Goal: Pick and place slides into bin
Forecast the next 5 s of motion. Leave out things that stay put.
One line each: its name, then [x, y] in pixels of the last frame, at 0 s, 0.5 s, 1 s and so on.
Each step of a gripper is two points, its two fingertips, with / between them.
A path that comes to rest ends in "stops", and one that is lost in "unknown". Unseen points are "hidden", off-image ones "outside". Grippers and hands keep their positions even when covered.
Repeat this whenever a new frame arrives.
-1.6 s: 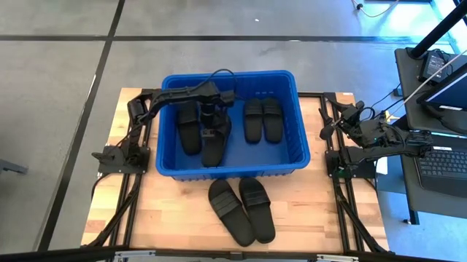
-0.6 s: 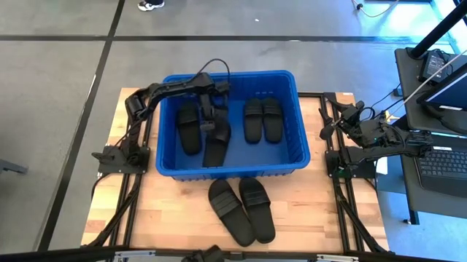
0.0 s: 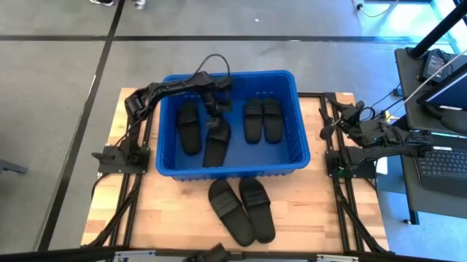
black slide sandal: [217, 142] [217, 142] [217, 142] [217, 142] [217, 142] [217, 142] [217, 142] [217, 142] [218, 141] [217, 136] [217, 132]
left gripper: [217, 122]/[223, 119] [221, 126]/[228, 125] [225, 131]/[234, 131] [227, 136]/[237, 137] [225, 142]/[234, 143] [225, 143]/[235, 145] [225, 143]/[236, 145] [226, 143]/[236, 145] [226, 143]/[236, 145] [224, 140]/[235, 142] [223, 135]/[235, 137]

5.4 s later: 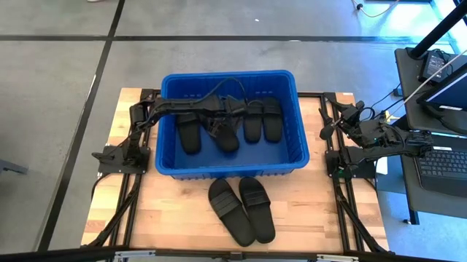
black slide sandal: [217, 129] [217, 130] [220, 122] [217, 122] [214, 122] stops
left gripper: [223, 132]/[236, 132] [221, 136]/[234, 139] [222, 129]/[234, 131] [220, 129]/[232, 131] [218, 132]/[229, 134] [217, 132]/[228, 135] [215, 130]/[226, 133] stops

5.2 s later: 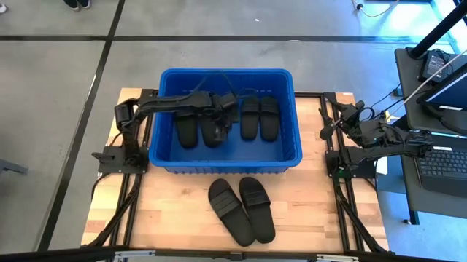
left gripper: [220, 129]/[228, 130] [221, 134]/[230, 135] [223, 137]/[231, 137] [227, 135]/[231, 129] [231, 134]/[231, 121] [225, 177]/[228, 167] [223, 208]/[229, 203] [224, 211]/[230, 210] [225, 209]/[231, 210] [227, 205]/[232, 206] [229, 201]/[233, 202]

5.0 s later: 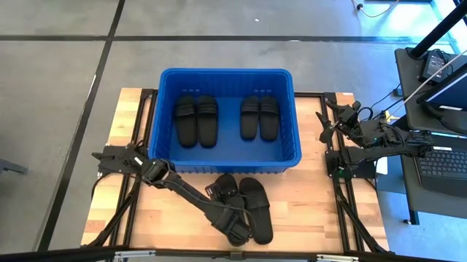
black slide sandal: [232, 207] [227, 220] [223, 233] [222, 164] [211, 119] [195, 110] [187, 119] [186, 129] [185, 133] stops
left gripper: [229, 201]/[233, 202] [227, 210]/[231, 210] [225, 220]/[228, 218] [222, 154]/[225, 151] [211, 111]/[214, 108] [194, 104]/[197, 101] [186, 112]/[189, 109] [185, 123]/[188, 120] [183, 127]/[186, 124] stops

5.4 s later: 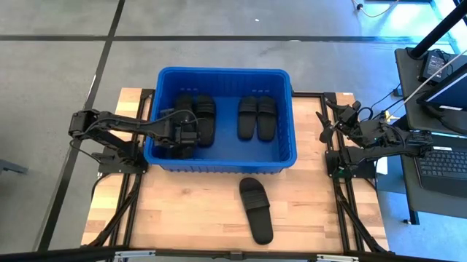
left gripper: [180, 130]/[185, 127] [178, 130]/[187, 127] [178, 128]/[188, 125] [178, 125]/[190, 122] [179, 122]/[191, 119] [187, 121]/[197, 117] [195, 121]/[203, 115] [209, 140]/[214, 131] [227, 172]/[229, 158] [242, 206]/[242, 189] [249, 219]/[250, 210]

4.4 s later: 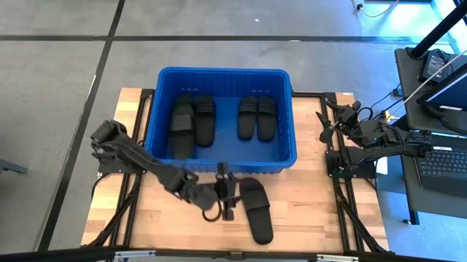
black slide sandal: [257, 210] [257, 210] [257, 210] [257, 209] [257, 209] [256, 209] [255, 210] [257, 221] [257, 216] [240, 156] [229, 132]
left gripper: [241, 198]/[240, 180] [248, 220]/[248, 209] [253, 213]/[255, 210] [254, 205]/[258, 204] [255, 203]/[258, 203] [254, 203]/[257, 202] [253, 203]/[256, 202] [256, 211]/[259, 209] [258, 204]/[260, 202] [240, 148]/[243, 145] [228, 124]/[231, 121]

